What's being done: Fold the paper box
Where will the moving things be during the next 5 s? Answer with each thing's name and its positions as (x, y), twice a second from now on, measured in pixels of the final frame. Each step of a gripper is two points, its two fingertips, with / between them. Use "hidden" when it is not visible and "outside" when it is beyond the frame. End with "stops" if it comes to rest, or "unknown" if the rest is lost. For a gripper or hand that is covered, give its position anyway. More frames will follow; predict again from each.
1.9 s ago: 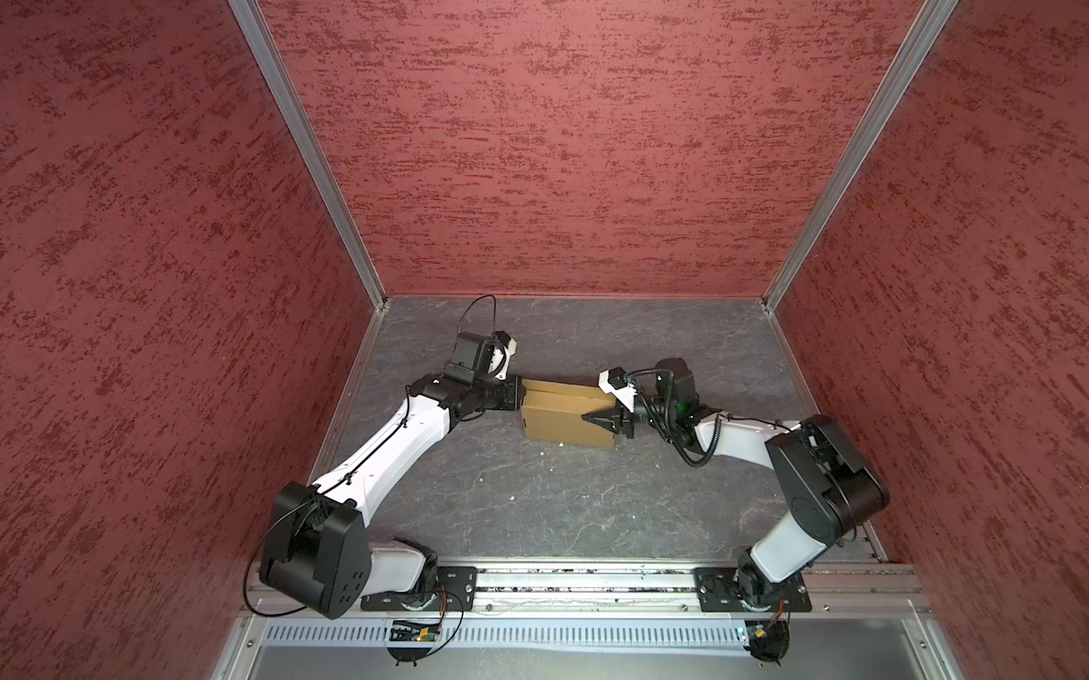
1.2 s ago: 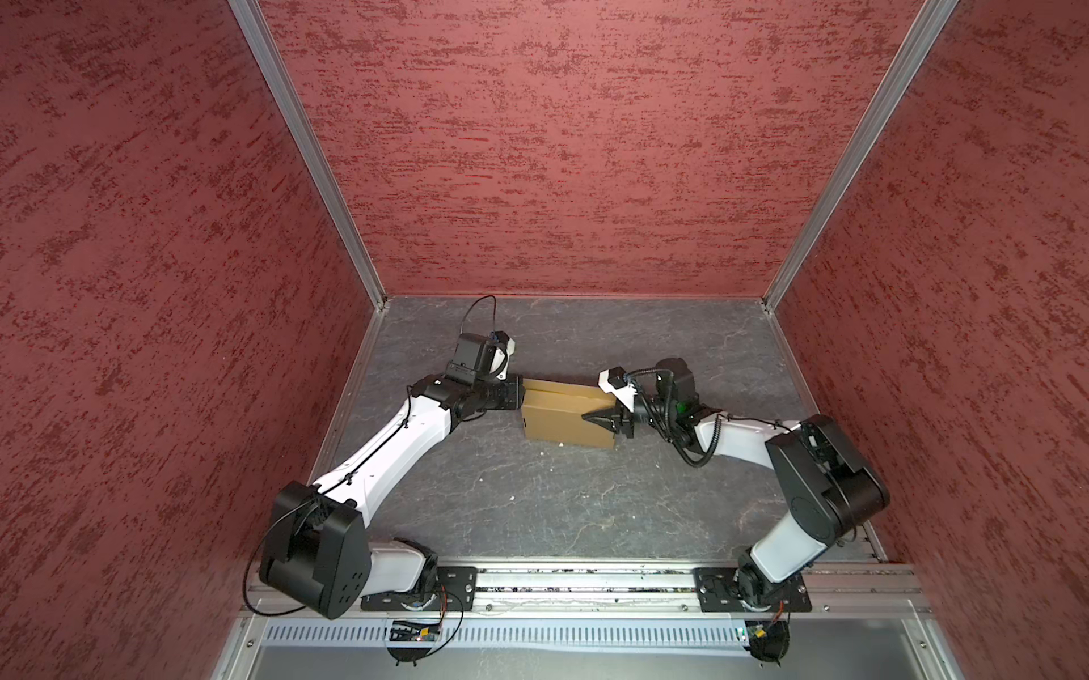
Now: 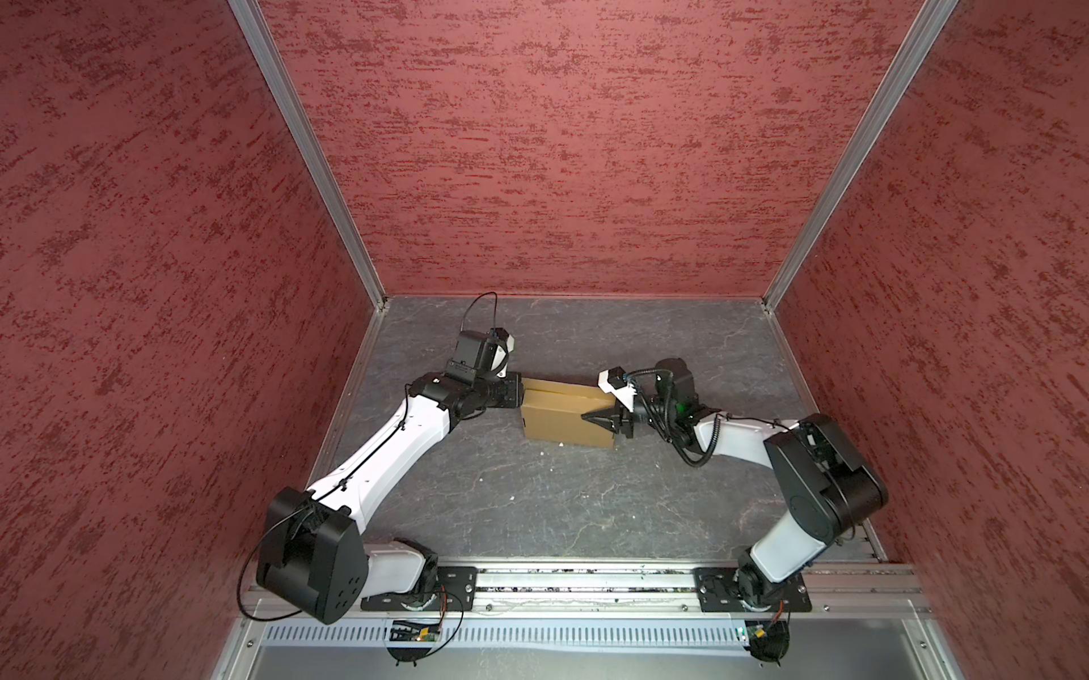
robot's right gripper: (582, 415)/(584, 401) (582, 415)/(584, 401) (582, 415)/(584, 401) (582, 414)/(584, 400) (581, 414)/(584, 400) (581, 413)/(584, 399) (581, 412)/(584, 399) (580, 416)/(585, 394) (582, 421)/(588, 396) (587, 425)/(596, 398) (594, 415)/(606, 387)

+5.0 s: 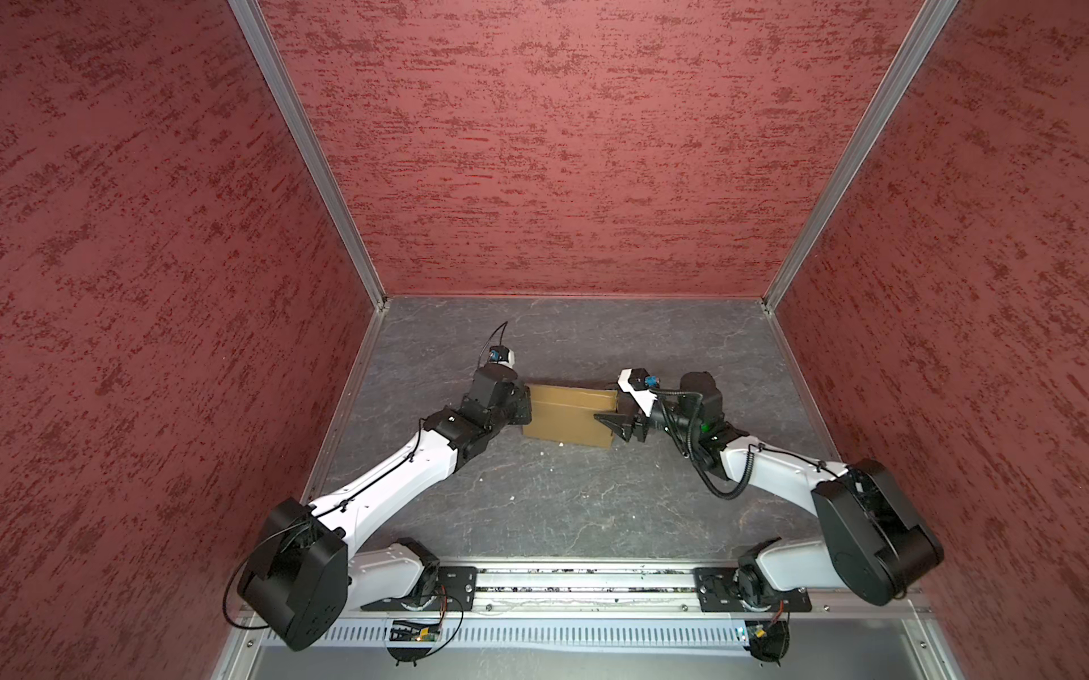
robot's right gripper: (594, 415)/(606, 387) (606, 395)/(621, 375) (614, 377)/(627, 369) (617, 388)/(628, 385) (615, 398)/(626, 395) (613, 403)/(623, 401) stops

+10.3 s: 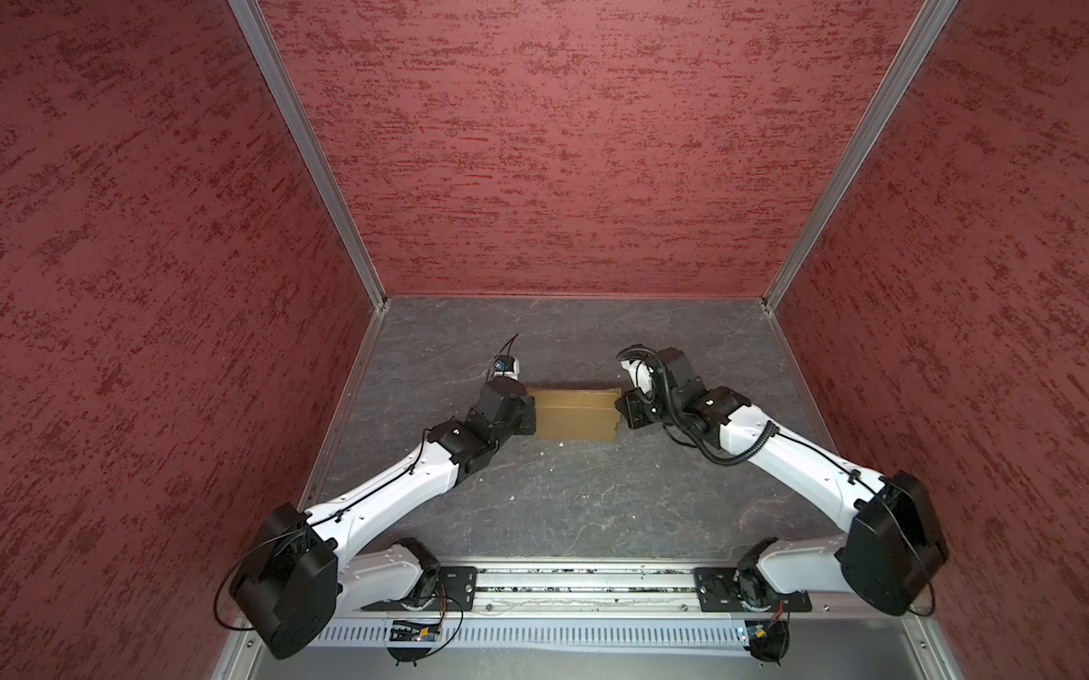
robot's right gripper: (617, 404)/(622, 403) (617, 404)/(622, 403) (619, 402)/(624, 401) (622, 403)/(627, 402) (621, 403)/(629, 401) (630, 385)/(651, 385) (628, 372)/(647, 385) (619, 372)/(635, 384) (615, 378)/(629, 389) stops

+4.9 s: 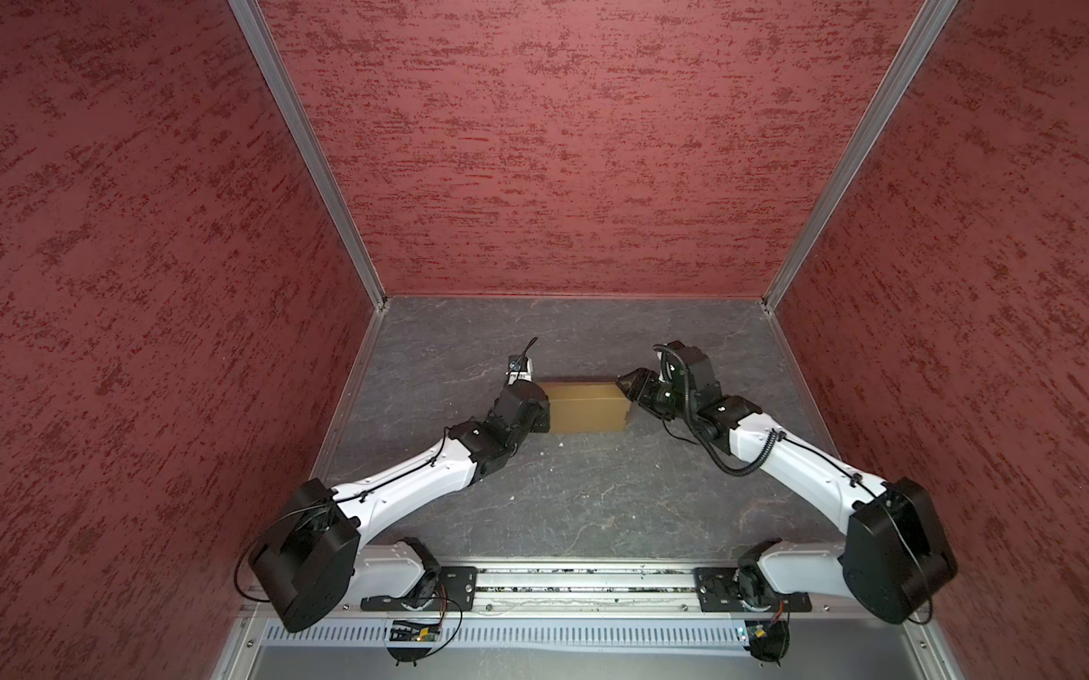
robot's right gripper: (618, 381)/(634, 393) (618, 382)/(633, 391) (620, 381)/(632, 390) (622, 381)/(632, 388) (621, 381)/(634, 390) (628, 383)/(646, 395) (637, 361)/(663, 364) (625, 413)/(648, 387) (618, 419)/(632, 385) (612, 414)/(621, 381) (602, 410)/(608, 383)

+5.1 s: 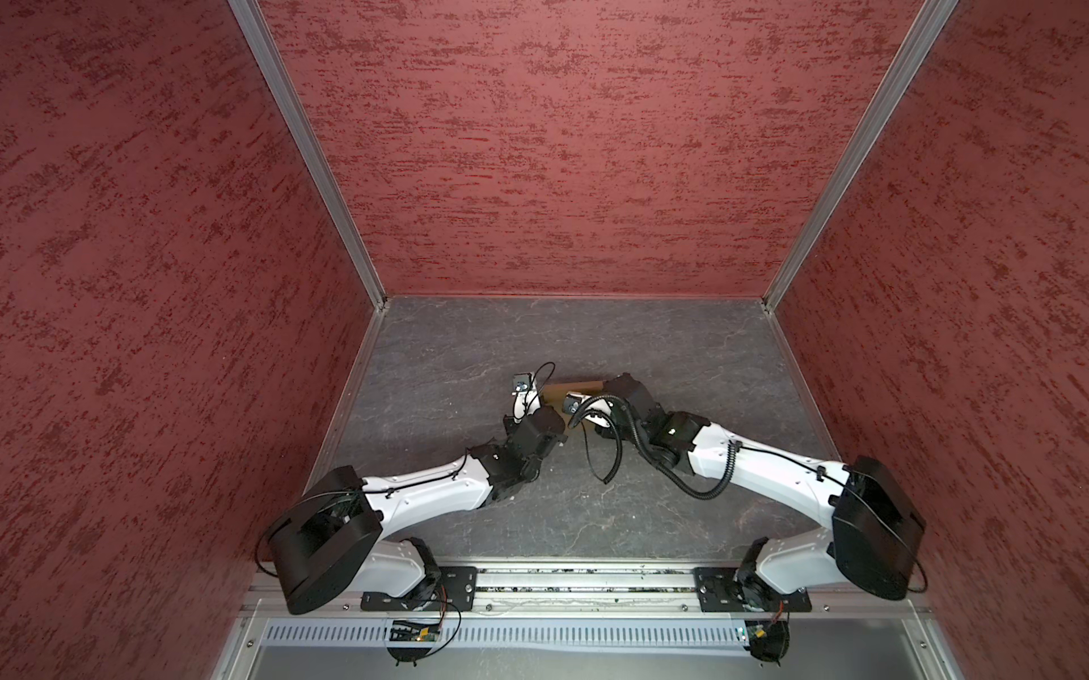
brown cardboard box: (584, 405) (584, 405) (584, 406) (584, 407) (571, 394) (557, 377) (558, 376) (558, 376) (558, 377) (560, 384) (561, 391)
robot's left gripper: (538, 403)/(542, 403) (538, 404)/(542, 403) (534, 404)/(543, 403) (527, 410)/(543, 409) (522, 416)/(547, 416) (512, 440)/(541, 445) (484, 407)/(516, 403) (510, 345)/(533, 342) (533, 337)/(547, 338) (537, 345)/(549, 345) (535, 358)/(546, 358)
robot's right gripper: (601, 409)/(608, 384) (598, 406)/(603, 387) (597, 403)/(602, 387) (597, 401)/(602, 386) (596, 400)/(601, 385) (591, 399)/(596, 385) (611, 373)/(626, 359) (607, 399)/(622, 390) (601, 401)/(603, 400) (586, 408)/(586, 408) (581, 409)/(581, 409)

